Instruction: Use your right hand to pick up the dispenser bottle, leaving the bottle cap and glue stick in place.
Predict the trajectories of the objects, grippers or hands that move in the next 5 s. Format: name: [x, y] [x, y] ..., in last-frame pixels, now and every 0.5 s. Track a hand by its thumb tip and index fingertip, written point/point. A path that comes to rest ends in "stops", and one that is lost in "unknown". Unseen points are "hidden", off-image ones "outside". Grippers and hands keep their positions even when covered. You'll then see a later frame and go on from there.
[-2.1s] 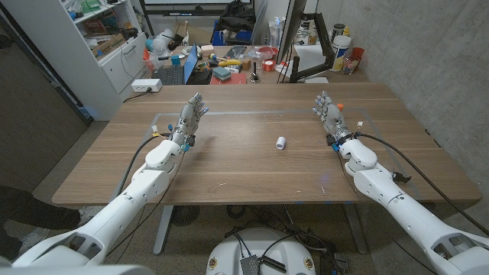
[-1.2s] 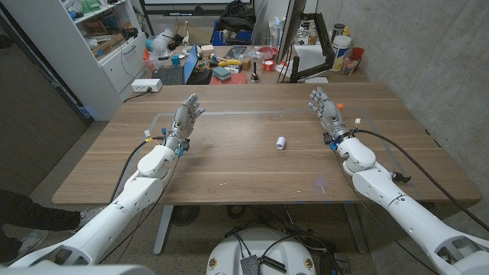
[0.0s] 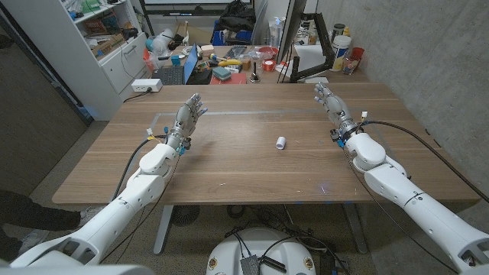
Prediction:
left robot hand: [200, 104]/[197, 93] [201, 104]/[198, 93] [202, 104]/[200, 93] [204, 103]/[202, 93] [205, 103]/[203, 93] [206, 103]/[204, 93] [207, 103]/[204, 93] stops
right robot hand: [317, 92]/[319, 82] [320, 96]/[321, 82] [322, 96]/[322, 83] [325, 95]/[323, 84] [325, 94]/[322, 86] [322, 92]/[323, 87] [321, 93]/[325, 88] [320, 97]/[326, 90] [321, 100]/[328, 91] [324, 103]/[332, 93] [327, 108]/[335, 96]

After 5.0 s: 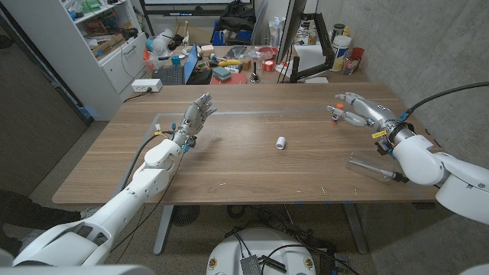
right robot hand: [327, 108]/[335, 96] [331, 111]/[341, 98] [335, 114]/[348, 100] [344, 118]/[358, 104] [350, 122]/[366, 106] [354, 128]/[371, 111] [356, 133]/[375, 115] [358, 137]/[375, 119] [354, 142]/[373, 122] [350, 148]/[370, 124] [349, 151]/[369, 127]

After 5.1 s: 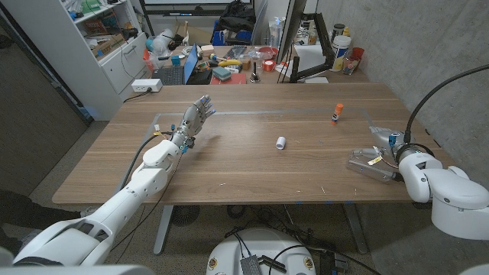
right robot hand: [349, 152]/[369, 128] [350, 155]/[368, 131] [349, 159]/[367, 134] [347, 162]/[367, 138] [347, 162]/[369, 141] [348, 161]/[370, 143] [349, 161]/[367, 145] [350, 162]/[363, 148] [353, 163]/[362, 151] [356, 163]/[362, 152] [359, 164]/[363, 151]

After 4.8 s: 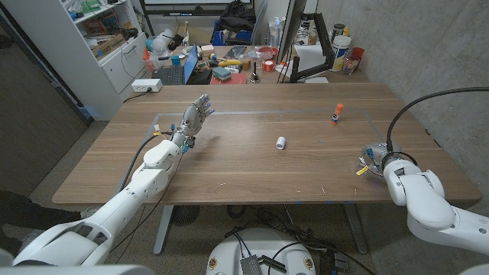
clear dispenser bottle with black pump: [380, 171] [381, 172] [379, 167] [375, 160] [371, 153] [368, 149] [366, 143] [364, 138] [363, 133] [362, 128] [362, 124]
right robot hand: [358, 163]/[362, 151] [361, 165]/[364, 150] [360, 163]/[363, 144] [357, 161]/[362, 138] [354, 156]/[360, 132] [352, 151]/[358, 127] [351, 145]/[358, 123] [350, 141]/[359, 117] [349, 136]/[359, 113] [348, 132]/[359, 108] [347, 128]/[358, 103]

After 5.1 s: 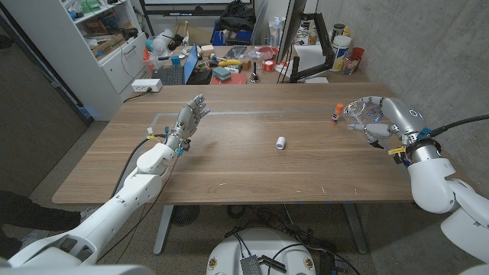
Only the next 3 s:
clear dispenser bottle with black pump: [361, 123] [361, 117] [359, 112] [357, 106] [354, 100] [353, 95] [352, 92]
left robot hand: [204, 104]/[202, 94] [203, 105]/[200, 95] [202, 105]/[199, 95] [200, 105]/[198, 96] [198, 106]/[195, 96] [196, 106]/[193, 97] [193, 107]/[190, 97]
right robot hand: [347, 127]/[358, 102] [346, 121]/[357, 97] [344, 115]/[356, 92] [343, 110]/[354, 86] [341, 104]/[353, 80] [340, 98]/[354, 75] [340, 95]/[355, 72]

